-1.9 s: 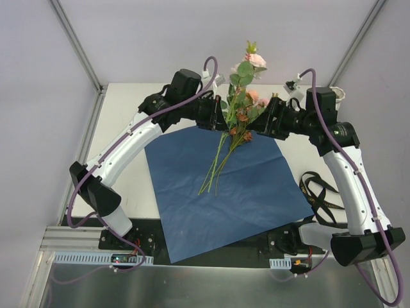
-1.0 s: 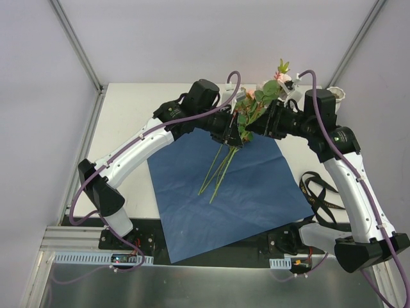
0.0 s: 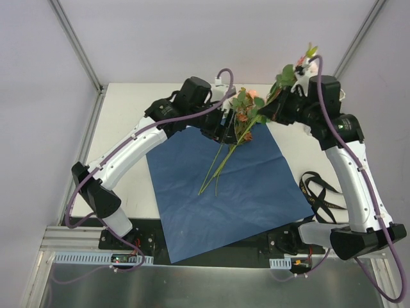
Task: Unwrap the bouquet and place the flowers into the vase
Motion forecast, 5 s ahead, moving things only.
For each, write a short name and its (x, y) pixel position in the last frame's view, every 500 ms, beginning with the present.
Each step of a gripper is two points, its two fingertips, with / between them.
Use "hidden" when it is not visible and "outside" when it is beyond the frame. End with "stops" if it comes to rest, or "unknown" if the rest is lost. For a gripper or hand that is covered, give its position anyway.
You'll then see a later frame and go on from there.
pale pink rose stem: (272, 103) (350, 58) (375, 45) (375, 46) (372, 54) (367, 67) (362, 81) (360, 87) stops
robot's left gripper: (224, 135)/(236, 141) (191, 134)/(205, 138) (183, 131)/(198, 136) (182, 132)/(197, 138) (182, 135)/(196, 141) (180, 139)/(195, 144) (181, 143)/(195, 149) (189, 154)/(202, 154) (214, 165)/(219, 165) (222, 162)/(227, 163) (218, 168)/(222, 169)
robot's right gripper: (261, 112)/(261, 112) (346, 63)/(346, 63) (379, 38)/(380, 38) (378, 50)/(378, 50) (360, 66)/(361, 66) (341, 81)/(356, 86) (334, 92)/(359, 102) (300, 122)/(327, 132) (260, 162)/(282, 166) (261, 167)/(284, 170) (263, 169)/(286, 172)

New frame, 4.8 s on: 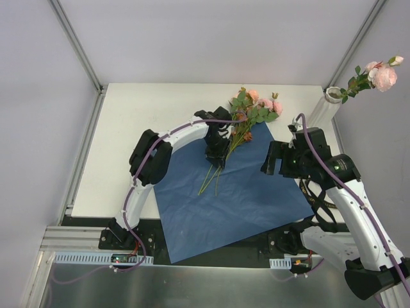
bright pink rose stem: (247, 136) (247, 136) (252, 134) (256, 132) (252, 138) (252, 128) (273, 103) (326, 60) (354, 34) (354, 34) (354, 38)
robot's left gripper: (219, 167)/(224, 168) (219, 170)/(220, 170) (223, 156)/(224, 156) (228, 143)/(228, 144) (227, 150)/(228, 151) (224, 154)/(225, 154) (210, 156)/(221, 159) (209, 156)/(220, 161) (203, 152)/(218, 159) (199, 149)/(213, 155) (198, 148)/(212, 154)
robot's right gripper: (263, 169)/(286, 172) (263, 169)/(286, 172) (259, 162)/(281, 166) (253, 122)/(266, 139) (250, 129)/(255, 139) (252, 131)/(252, 132) (265, 94)/(265, 94) (337, 44)/(337, 44) (365, 5)/(366, 5) (378, 1)/(378, 1) (356, 38)/(357, 38)

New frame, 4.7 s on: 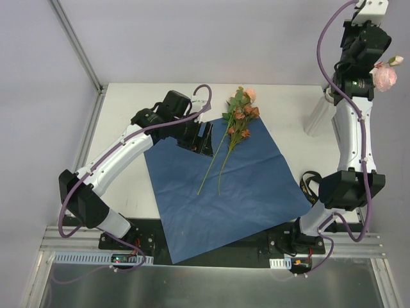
bright pink rose stem: (354, 35) (354, 41) (355, 47) (342, 54) (337, 64) stops
brown rose stem: (236, 139) (236, 139) (236, 139) (236, 139) (236, 139) (236, 139) (236, 139) (236, 139) (236, 138) (238, 118) (237, 113)
robot's left gripper: (198, 148)/(213, 154) (198, 149)/(213, 154) (198, 148)/(212, 153) (199, 149)/(213, 154) (207, 149)/(221, 150) (226, 157)/(233, 158) (220, 168)/(224, 169) (221, 168)/(223, 169) (221, 165)/(222, 166) (223, 148)/(224, 148) (219, 155)/(220, 155)
robot's right gripper: (362, 21)/(363, 21) (355, 49)/(356, 49) (339, 67)/(356, 70) (330, 79)/(358, 85) (327, 90)/(356, 99) (272, 139)/(295, 147) (270, 160)/(293, 167) (270, 164)/(294, 170) (266, 165)/(289, 171) (250, 152)/(268, 160) (233, 128)/(243, 133)

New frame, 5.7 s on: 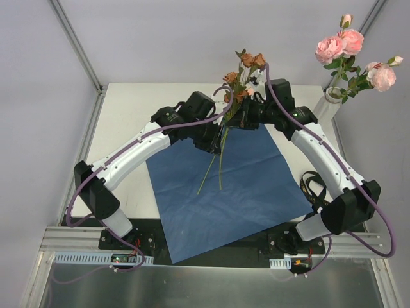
bright pink rose stem: (337, 65) (337, 65) (336, 65) (336, 65) (336, 65) (336, 65) (336, 65) (335, 65) (333, 65) (328, 63) (324, 63)
brown rose stem: (238, 106) (279, 52) (380, 32) (379, 39) (378, 42) (378, 42) (378, 42) (375, 44) (370, 49) (370, 58) (370, 70)
robot's left gripper: (217, 151)/(220, 153) (188, 142)/(201, 146) (182, 144)/(196, 151) (179, 144)/(194, 151) (176, 142)/(191, 148) (175, 142)/(190, 147) (174, 142)/(190, 146) (173, 143)/(188, 147) (172, 142)/(188, 146) (173, 143)/(189, 147) (175, 148)/(190, 153)
robot's right gripper: (227, 125)/(227, 125) (260, 87)/(260, 87) (365, 52)/(365, 52) (384, 45)/(384, 45) (374, 43)/(374, 43) (364, 51)/(364, 51) (374, 42)/(374, 42) (371, 47)/(371, 47) (360, 62)/(360, 62) (346, 75)/(352, 76) (338, 89)/(360, 97)

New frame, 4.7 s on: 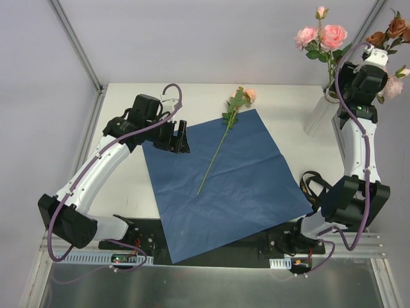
brown rose stem: (370, 63) (370, 76) (368, 83) stops
robot's left gripper: (174, 146)/(189, 150) (176, 149)/(191, 154) (179, 157)/(192, 160) (193, 164)/(200, 166) (201, 165)/(208, 167) (207, 171)/(211, 172) (208, 171)/(209, 172) (214, 167)/(215, 167) (215, 171)/(215, 171) (215, 172)/(216, 172) (211, 174)/(212, 174)
robot's right gripper: (339, 79)/(355, 85) (340, 93)/(364, 101) (321, 98)/(345, 110) (273, 136)/(298, 142) (253, 161)/(277, 162) (262, 167)/(286, 168) (260, 170)/(284, 170) (245, 151)/(264, 163) (232, 135)/(241, 144) (228, 132)/(231, 136) (228, 134)/(228, 134)

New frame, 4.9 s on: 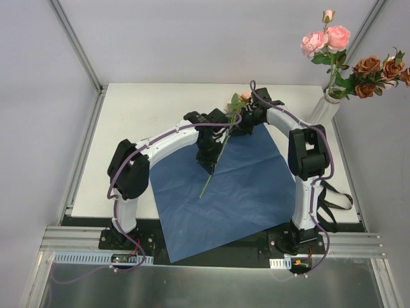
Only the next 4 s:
brown rose stem: (366, 83) (366, 83) (366, 83) (366, 83) (368, 84) (371, 87) stops
peach rose stem: (227, 135) (232, 87) (261, 30) (329, 27) (369, 27) (362, 31) (356, 35) (353, 48) (351, 59)
robot's left gripper: (212, 174)/(213, 174) (195, 159)/(208, 165) (182, 139)/(196, 145) (179, 141)/(193, 148) (178, 140)/(192, 148) (177, 140)/(191, 147) (177, 141)/(191, 148) (175, 145)/(189, 152) (175, 147)/(189, 155)
robot's right gripper: (229, 135)/(229, 135) (231, 102)/(231, 102) (262, 61)/(262, 61) (353, 19)/(353, 19) (383, 6)/(383, 6) (366, 24)/(366, 24) (352, 50)/(352, 50) (347, 60)/(354, 60) (341, 74)/(362, 78)

